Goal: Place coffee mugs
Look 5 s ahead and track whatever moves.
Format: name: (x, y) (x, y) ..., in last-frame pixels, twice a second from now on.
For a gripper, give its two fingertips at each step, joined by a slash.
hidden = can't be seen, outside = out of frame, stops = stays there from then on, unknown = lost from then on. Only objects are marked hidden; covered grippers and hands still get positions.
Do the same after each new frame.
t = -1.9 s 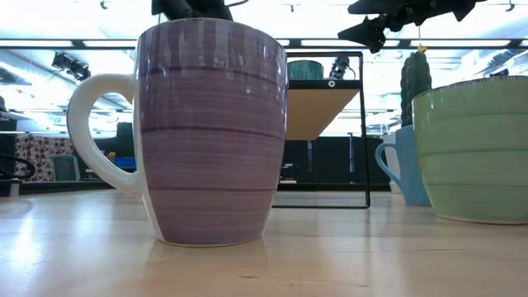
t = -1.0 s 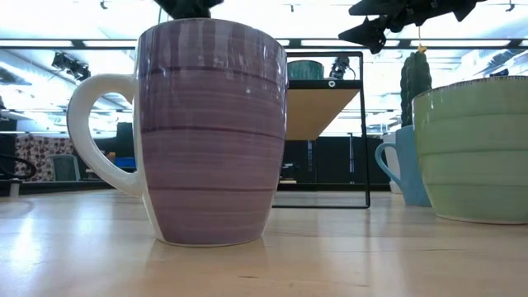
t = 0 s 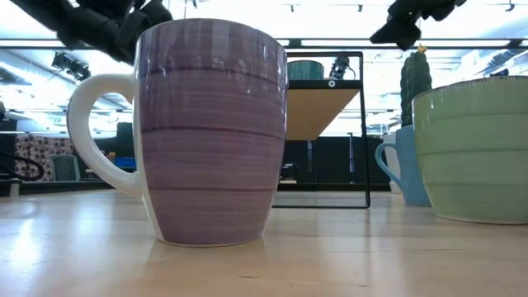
robot's left gripper: (200, 82)/(198, 77) (183, 99)/(178, 92) (176, 111)/(173, 106) (177, 111)/(174, 106) (177, 112)/(173, 107) (177, 112)/(173, 107) (137, 114)/(125, 101) (101, 89)/(86, 72) (79, 74)/(62, 50) (88, 80)/(72, 55) (83, 108)/(66, 78)
robot's right gripper: (387, 15)/(371, 41) (413, 16)/(395, 45) (456, 58)/(437, 83) (454, 67)/(437, 87) (410, 92)/(406, 102) (385, 100)/(384, 110) (391, 95)/(390, 103) (386, 91)/(386, 97) (375, 61)/(374, 67) (370, 46)/(368, 55) (367, 42)/(365, 51)

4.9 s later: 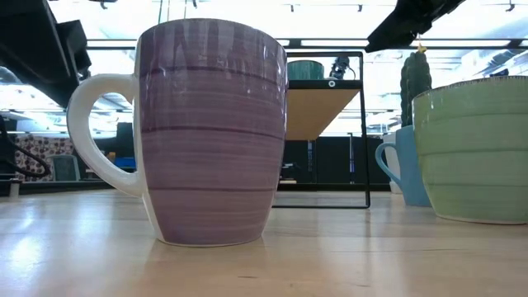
purple mug with white handle: (200, 132) (200, 132) (200, 132) (200, 132) (202, 132) (205, 133) (205, 132) (204, 127) (186, 121) (160, 97) (133, 73)
robot's left gripper: (76, 104)/(60, 78) (98, 111)/(76, 68) (84, 97)/(52, 49) (92, 89)/(61, 41) (118, 152)/(96, 129) (144, 155)/(128, 138) (148, 152)/(137, 142) (141, 150)/(135, 146) (131, 156)/(122, 154) (110, 119)/(100, 115) (90, 101)/(78, 96)

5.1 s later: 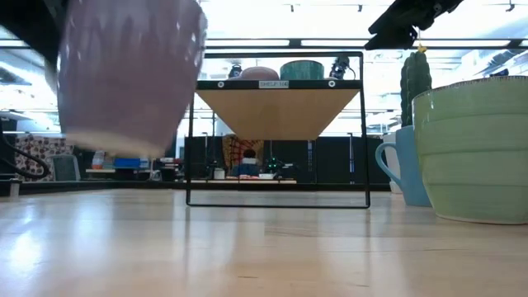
purple mug with white handle: (128, 68) (126, 41) (125, 14) (135, 9) (144, 5) (185, 25) (224, 42) (247, 60) (248, 65) (250, 69) (251, 72)
robot's left gripper: (87, 79)/(75, 73) (87, 40)/(76, 33) (91, 11)/(81, 3) (107, 26)/(98, 19) (120, 17)/(112, 11) (161, 37)/(158, 34) (203, 50)/(201, 48) (225, 69)/(223, 67) (226, 79)/(225, 78) (229, 83)/(228, 82) (230, 87)/(228, 85)
robot's right gripper: (368, 33)/(364, 48) (365, 35)/(365, 46) (361, 28)/(359, 40) (360, 32)/(358, 45) (364, 46)/(364, 56) (358, 53)/(359, 63) (355, 48)/(357, 58) (354, 43)/(355, 53) (353, 38)/(353, 49) stops

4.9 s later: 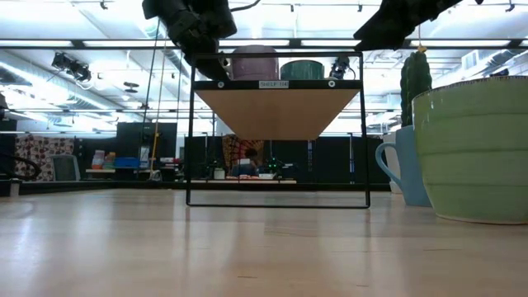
robot's left gripper: (230, 87)/(228, 86) (228, 90)/(226, 88) (226, 90)/(223, 85) (223, 67)/(219, 60) (215, 67)/(209, 60) (198, 79)/(194, 72) (198, 92)/(194, 88) (193, 96)/(189, 94) (195, 89)/(191, 87) (197, 80)/(193, 79) (198, 78)/(194, 78)
robot's right gripper: (353, 38)/(353, 49) (353, 38)/(353, 49) (353, 38)/(353, 49) (354, 38)/(354, 49) (362, 40)/(362, 53) (372, 36)/(368, 52) (369, 43)/(367, 60) (374, 46)/(374, 63) (416, 54)/(413, 75) (449, 51)/(445, 74) (433, 70)/(436, 84)

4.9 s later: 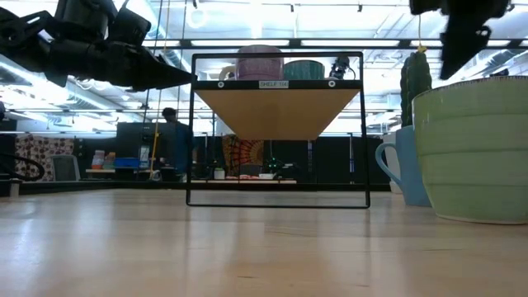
robot's left gripper: (198, 78)/(194, 78) (197, 81)/(193, 80) (197, 81)/(193, 80) (197, 84)/(193, 82) (195, 91)/(191, 89) (195, 91)/(191, 89) (195, 91)/(191, 89) (195, 90)/(191, 87) (194, 94)/(190, 92) stops
robot's right gripper: (442, 64)/(443, 81) (398, 104)/(408, 113) (397, 111)/(401, 119) (402, 128)/(404, 133) (418, 130)/(423, 135) (417, 125)/(421, 132) (408, 110)/(407, 117) (411, 113)/(404, 117) (414, 136)/(407, 138) (428, 151)/(426, 152) (424, 150)/(424, 150)

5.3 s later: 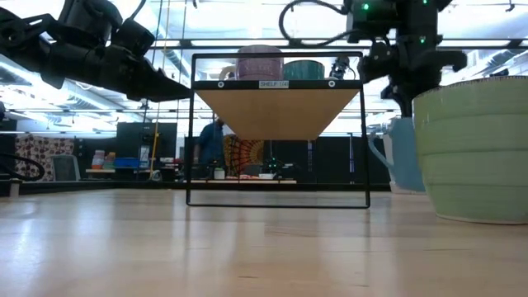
light blue faceted mug: (414, 153) (409, 87) (374, 52) (333, 39) (309, 44) (303, 47) stops
robot's left gripper: (194, 94)/(190, 91) (192, 97)/(188, 92) (191, 94)/(185, 88) (190, 98)/(184, 91) (190, 98)/(184, 91) (188, 93)/(181, 85) (187, 95)/(180, 87) stops
robot's right gripper: (413, 136)/(412, 136) (409, 82)/(408, 82) (367, 34)/(366, 34) (323, 37)/(323, 37) (300, 40)/(299, 41) (297, 48)/(296, 50) (294, 43)/(287, 49) (294, 30)/(286, 41) (315, 10)/(309, 22) (349, 18)/(344, 29) (356, 44)/(352, 55)

